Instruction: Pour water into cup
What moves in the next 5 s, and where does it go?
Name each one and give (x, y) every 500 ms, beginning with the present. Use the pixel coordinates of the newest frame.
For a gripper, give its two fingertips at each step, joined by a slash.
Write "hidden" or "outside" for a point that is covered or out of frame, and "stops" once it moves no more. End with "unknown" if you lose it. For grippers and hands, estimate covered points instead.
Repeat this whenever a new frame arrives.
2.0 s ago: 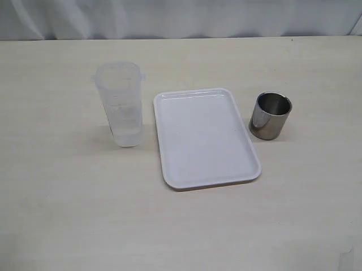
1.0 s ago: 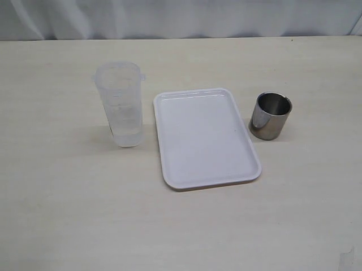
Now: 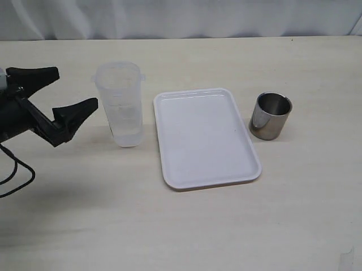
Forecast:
robot's left gripper: (60, 73)/(97, 102) (91, 88)/(115, 119) (116, 90)/(136, 122) (130, 83)/(150, 117) (131, 83)/(150, 117) (131, 84)/(150, 118) (133, 88)/(147, 113) stops
robot's right gripper: outside outside outside outside outside outside (328, 105)/outside (271, 126)/(319, 112) (259, 126)/(303, 111) (252, 121)/(294, 107) (245, 116)/(285, 102)

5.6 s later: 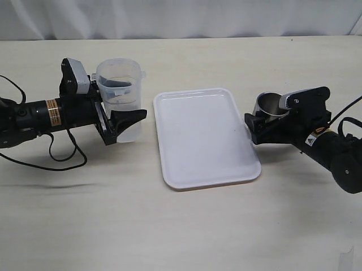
clear plastic container: (122, 100) (122, 100) (122, 100) (122, 100) (122, 100) (121, 99) (120, 93) (134, 79) (152, 67) (168, 56) (178, 49)
stainless steel cup: (269, 116) (270, 115) (271, 115) (273, 115) (262, 112) (252, 109) (232, 105) (226, 99) (229, 93) (230, 89) (224, 92)
robot's left gripper: (133, 88)/(147, 112) (133, 88)/(147, 112) (133, 88)/(147, 112) (133, 88)/(147, 112) (133, 88)/(147, 112) (133, 88)/(147, 112) (131, 78)/(146, 102) (147, 59)/(161, 82) (178, 46)/(193, 72) (173, 44)/(189, 70) (185, 40)/(201, 67)
robot's right gripper: (245, 117)/(285, 106) (244, 117)/(283, 110) (249, 115)/(289, 112) (248, 116)/(281, 112) (245, 118)/(273, 111) (230, 114)/(256, 101) (204, 113)/(223, 95) (181, 126)/(195, 103) (180, 120)/(194, 97) (212, 97)/(229, 80) (199, 106)/(214, 85)

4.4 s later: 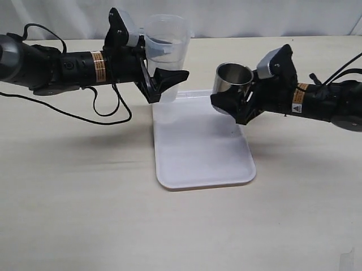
clear plastic container: (166, 57) (176, 50) (184, 47) (189, 50) (190, 51) (191, 50) stops
stainless steel cup: (231, 89) (225, 92) (222, 94) (222, 94) (222, 94) (220, 97) (219, 99) (218, 102) stops
robot's left gripper: (174, 48)/(189, 73) (182, 39)/(198, 66) (191, 35)/(205, 65) (193, 38)/(203, 71) (194, 31)/(201, 66) (198, 30)/(201, 67) (199, 34)/(198, 70) (201, 34)/(196, 70) (202, 34)/(195, 70) (202, 32)/(194, 67) (205, 30)/(195, 64)
robot's right gripper: (208, 98)/(225, 81) (199, 106)/(214, 85) (199, 106)/(214, 85) (199, 106)/(214, 85) (200, 107)/(215, 86) (198, 109)/(212, 88) (198, 112)/(211, 91) (197, 116)/(210, 93) stops

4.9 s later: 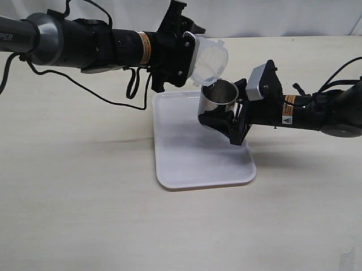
clear plastic container: (193, 51) (196, 48) (199, 46) (201, 43) (203, 39) (205, 35) (206, 31) hidden hidden (101, 30) (103, 37)
robot's left gripper: (203, 31)/(193, 66) (211, 28)/(199, 62) (217, 26)/(201, 58) (225, 25)/(206, 55) (230, 25)/(209, 51) (233, 22)/(212, 49) (216, 1)/(210, 40) outside/(171, 14) (92, 13)/(120, 18) (102, 33)/(128, 40) (103, 38)/(129, 45)

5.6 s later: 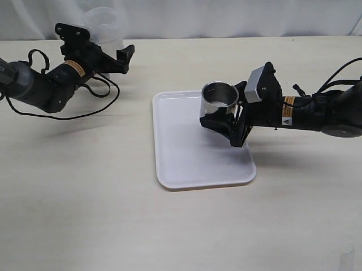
stainless steel cup: (218, 107) (218, 107) (218, 107) (218, 107) (218, 107) (218, 107) (218, 107) (217, 111) (215, 116) (215, 120) (215, 120)
robot's left gripper: (99, 38)/(134, 47) (100, 47)/(135, 59) (85, 50)/(123, 65) (61, 39)/(106, 55) outside/(63, 20) outside outside outside outside outside outside
robot's right gripper: (198, 120)/(210, 97) (198, 120)/(210, 97) (198, 120)/(210, 97) (198, 120)/(210, 97) (198, 120)/(210, 97) (198, 120)/(210, 97) (198, 120)/(210, 97) (195, 125)/(207, 102) (194, 129)/(206, 106) (196, 135)/(207, 112) (196, 135)/(207, 112)

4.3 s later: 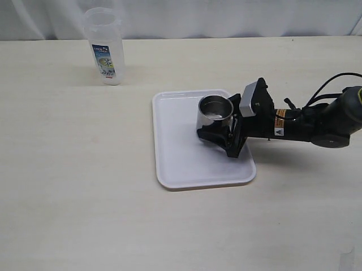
robot's right gripper: (195, 132)/(206, 109) (196, 135)/(207, 112) (195, 135)/(206, 109) (194, 134)/(205, 107) (193, 121)/(209, 87) (196, 84)/(216, 44) (244, 25)/outside (317, 98)/outside (337, 138)/outside (336, 139)/outside (336, 139)/outside

